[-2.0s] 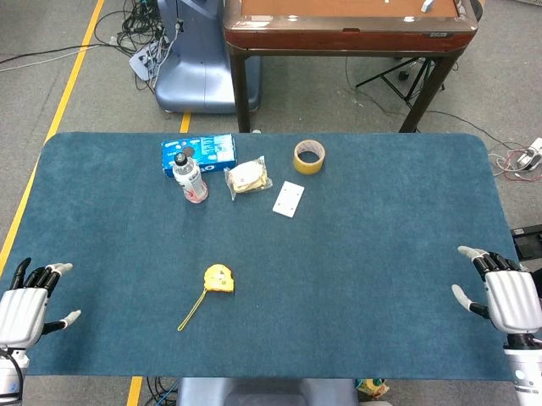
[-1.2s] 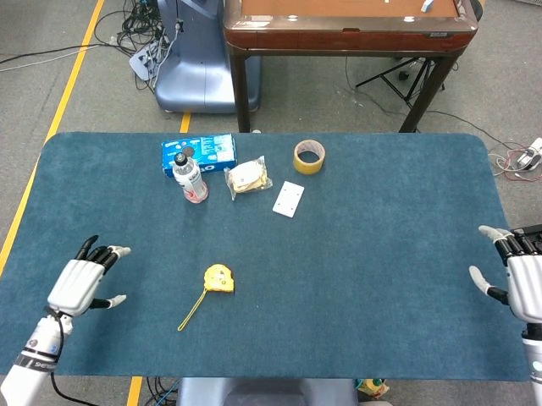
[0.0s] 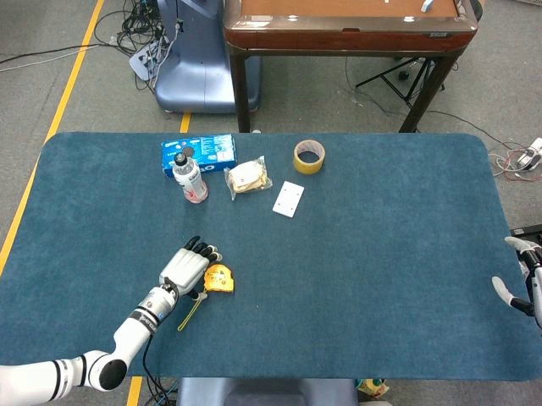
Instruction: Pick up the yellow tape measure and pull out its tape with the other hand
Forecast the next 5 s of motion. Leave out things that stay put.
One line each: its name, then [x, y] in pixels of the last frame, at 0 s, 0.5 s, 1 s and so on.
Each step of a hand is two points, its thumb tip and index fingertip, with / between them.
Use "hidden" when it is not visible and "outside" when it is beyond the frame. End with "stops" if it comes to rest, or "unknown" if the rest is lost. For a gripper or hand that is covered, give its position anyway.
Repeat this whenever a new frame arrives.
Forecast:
yellow tape measure: [218, 279] [218, 279] [218, 280] [221, 277] [211, 257] [220, 246] [232, 247] [236, 248] [239, 248] [238, 247] [235, 245]
left robot hand: [206, 295]/[221, 257] [212, 293]/[224, 258] [212, 293]/[222, 261] [217, 289]/[221, 258] [209, 272]/[208, 240] [219, 262]/[215, 229] [232, 264]/[228, 229] [236, 264]/[232, 229] [239, 264]/[235, 229] [239, 263]/[234, 228] [236, 262]/[231, 227]
right robot hand: [495, 278]/[506, 239] [501, 281]/[514, 242] [501, 281]/[514, 243] [491, 278]/[501, 241] [410, 270]/[410, 228] [323, 268]/[317, 214] [277, 266]/[271, 211] [262, 264]/[256, 209] [253, 263]/[247, 209] [249, 261]/[244, 207] [252, 252]/[247, 203]

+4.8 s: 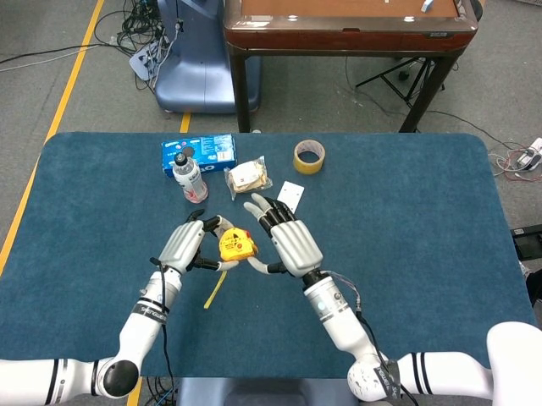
yellow tape measure: [237, 245] [233, 245] [230, 244] [229, 243] [229, 243] [229, 243] [229, 243] [227, 243] [224, 245] [216, 261] [207, 264]
left robot hand: [238, 262]/[233, 228] [234, 262]/[229, 227] [231, 261]/[226, 227] [231, 260]/[225, 226] [231, 260]/[225, 226] [229, 260]/[224, 226] [230, 259]/[224, 226] [229, 259]/[223, 226] [226, 261]/[222, 229] [215, 277]/[216, 245] [204, 279]/[207, 249]
right robot hand: [249, 258]/[245, 205] [257, 244]/[251, 199] [263, 234]/[257, 207] [265, 230]/[261, 218] [264, 228]/[262, 222] [264, 232]/[263, 224] [264, 231]/[262, 226] [269, 227]/[265, 225] [276, 222]/[271, 224] [291, 220]/[286, 222] [311, 216]/[304, 217]

